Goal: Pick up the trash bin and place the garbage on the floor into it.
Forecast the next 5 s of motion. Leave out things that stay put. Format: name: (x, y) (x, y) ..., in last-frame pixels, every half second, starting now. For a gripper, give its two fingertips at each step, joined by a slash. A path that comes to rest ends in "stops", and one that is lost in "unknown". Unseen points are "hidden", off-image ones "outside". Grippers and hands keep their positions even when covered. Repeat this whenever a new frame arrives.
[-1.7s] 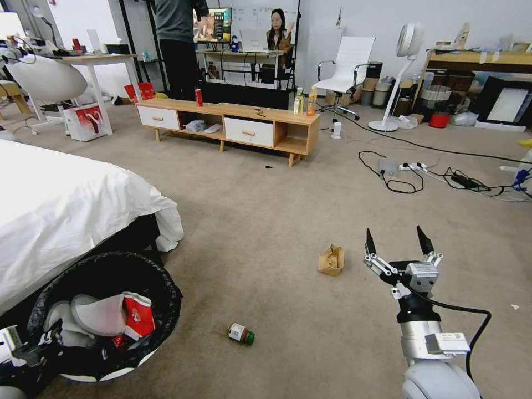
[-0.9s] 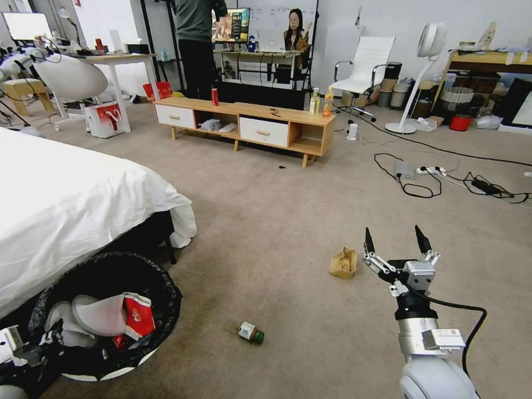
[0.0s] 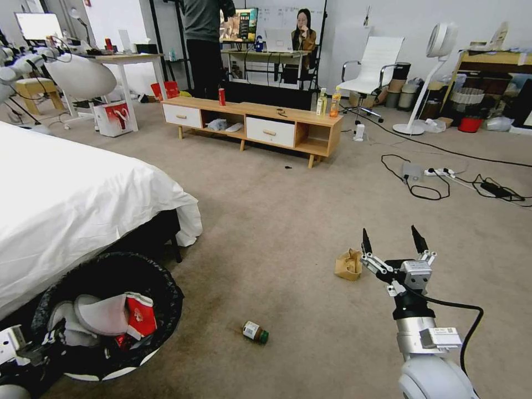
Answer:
trash bin with black liner: (108, 316) (109, 316) (109, 316) (113, 314) (119, 312) (117, 314) (116, 314) (117, 314) stops
clear bottle with green cap: (249, 330) (249, 337) (249, 345) stops
brown paper bag: (349, 265) (351, 269) (353, 274) stops
robot's left gripper: (58, 324)/(61, 323) (60, 324)/(63, 322) (60, 324)/(63, 322) (59, 323)/(62, 322) (76, 317)/(79, 316) (70, 320)/(73, 318) (69, 320)/(72, 319) (71, 320)/(74, 319) (72, 320)/(75, 319) stops
robot's right gripper: (412, 230)/(365, 233) (413, 232)/(366, 234) (413, 232)/(365, 235) (398, 234)/(355, 237) (332, 289)/(298, 293) (296, 321)/(266, 333) (287, 326)/(259, 341) (266, 328)/(241, 347) (259, 329)/(236, 349) (266, 328)/(244, 348) (263, 330)/(242, 350)

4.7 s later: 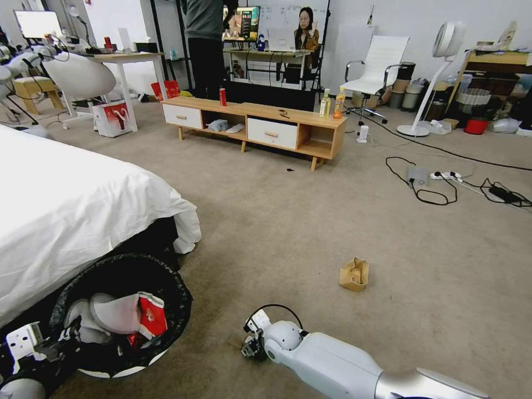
trash bin with black liner: (120, 316) (121, 316) (122, 316) (124, 316) (130, 314) (135, 311) stops
clear bottle with green cap: (249, 347) (249, 345) (249, 343) (248, 330) (242, 271) (221, 227) (145, 244) (120, 280) (136, 286) (149, 295) (153, 311)
robot's left gripper: (74, 321)/(77, 320) (76, 321)/(79, 320) (76, 321)/(79, 320) (77, 322)/(80, 321) (84, 319)/(87, 317) (90, 314)/(93, 313) stops
robot's right gripper: (265, 329)/(243, 349) (261, 332)/(240, 353) (256, 335)/(243, 349) (252, 339)/(246, 345) (258, 271)/(250, 276) (220, 214)/(209, 219) (153, 255)/(139, 263) (130, 287)/(115, 297) (147, 293)/(134, 302) (161, 289)/(139, 304) (175, 281)/(135, 309)

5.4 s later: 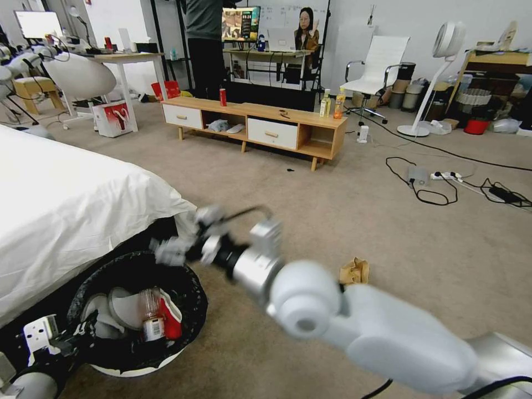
trash bin with black liner: (137, 313) (133, 316) (127, 323) (133, 323) (139, 323) (141, 323) (141, 323) (141, 323) (138, 322) stops
clear bottle with green cap: (152, 316) (148, 318) (141, 326) (147, 325) (153, 324) stops
brown paper bag: (354, 275) (354, 275) (354, 275) (354, 275) (354, 275) (353, 275) (328, 268) (311, 265) (308, 264) (310, 277) (315, 301)
robot's left gripper: (92, 315)/(94, 314) (85, 318)/(88, 317) (77, 326)/(80, 324) (86, 324)/(88, 323) (92, 323)/(95, 322) (94, 322)/(97, 321) (94, 322)/(96, 321) stops
robot's right gripper: (183, 237)/(140, 260) (318, 122)/(280, 118) (414, 132)/(368, 129) (430, 203)/(375, 207) (442, 224)/(386, 224) (445, 227)/(389, 225) (446, 227)/(390, 225) (445, 227)/(389, 225) (440, 229)/(385, 229) stops

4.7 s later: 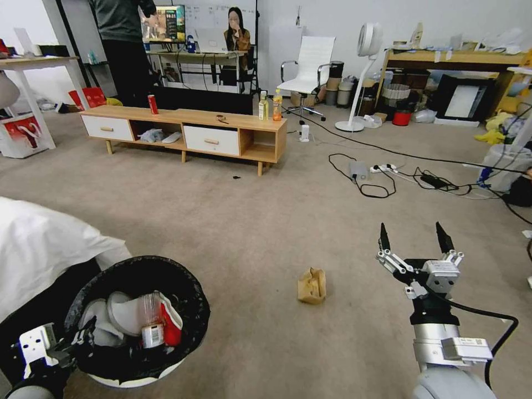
brown paper bag: (312, 286) (317, 310) (322, 335) stops
robot's right gripper: (437, 228)/(383, 228) (437, 228)/(383, 228) (434, 229)/(381, 230) (422, 239)/(376, 236) (356, 295)/(321, 288) (355, 330)/(323, 323) (357, 333)/(326, 325) (351, 341)/(321, 332) (335, 336)/(308, 329) (340, 335)/(315, 329) (351, 330)/(324, 324)

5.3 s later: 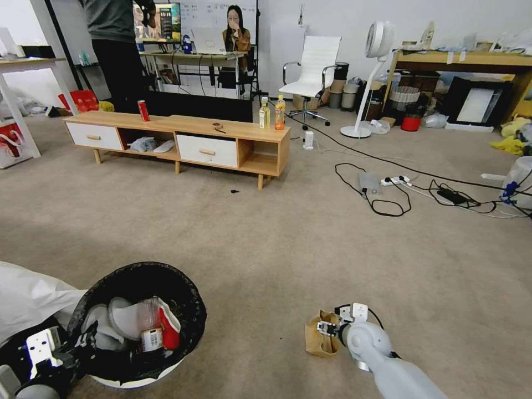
trash bin with black liner: (136, 325) (138, 325) (140, 326) (142, 326) (143, 325) (145, 323) (150, 320) (153, 318) stops
clear bottle with green cap: (150, 326) (152, 326) (153, 327) (155, 327) (157, 326) (158, 325) (162, 322) (165, 320) (164, 318) hidden hidden
brown paper bag: (322, 335) (322, 335) (322, 335) (324, 335) (326, 328) (325, 290) (275, 234) (194, 224) (153, 262) (149, 290) (152, 308)
robot's left gripper: (91, 326)/(94, 325) (92, 327)/(94, 326) (96, 326)/(98, 325) (97, 325)/(99, 324) (99, 325)/(101, 324) (99, 324)/(102, 323) (108, 320)/(111, 319) (109, 317)/(112, 316) (106, 314)/(109, 313) stops
robot's right gripper: (345, 332)/(318, 326) (344, 336)/(317, 329) (341, 342)/(320, 337) (330, 346)/(322, 345) (330, 342)/(330, 342) (337, 308)/(337, 308) (282, 225)/(282, 225) (203, 220)/(202, 220) (168, 279)/(168, 279) (162, 311)/(162, 311) (164, 315)/(164, 315)

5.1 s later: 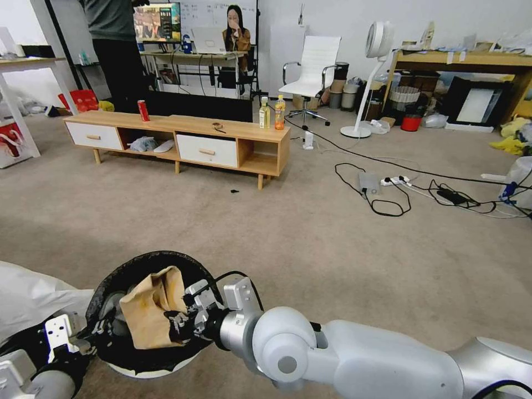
trash bin with black liner: (155, 314) (155, 315) (155, 317) (153, 319) (148, 321) (144, 325) (148, 328) (153, 327) (157, 325) stops
brown paper bag: (154, 309) (162, 324) (165, 328) (162, 330) (159, 332) (155, 335) (158, 338) (163, 337) (168, 335) stops
robot's left gripper: (109, 312)/(112, 311) (111, 313)/(114, 312) (110, 315)/(113, 314) (109, 317)/(112, 316) (102, 321)/(105, 320) (95, 325)/(98, 324) (100, 326)/(103, 325) (106, 323)/(109, 322) (114, 321)/(116, 320) stops
robot's right gripper: (168, 315)/(167, 315) (186, 309)/(163, 322) (199, 277)/(159, 296) (231, 224)/(192, 233) (345, 135)/(309, 132) (428, 147)/(377, 147) (444, 211)/(387, 213) (432, 237)/(379, 237) (435, 246)/(382, 244) (438, 249)/(384, 247) (436, 252)/(382, 250)

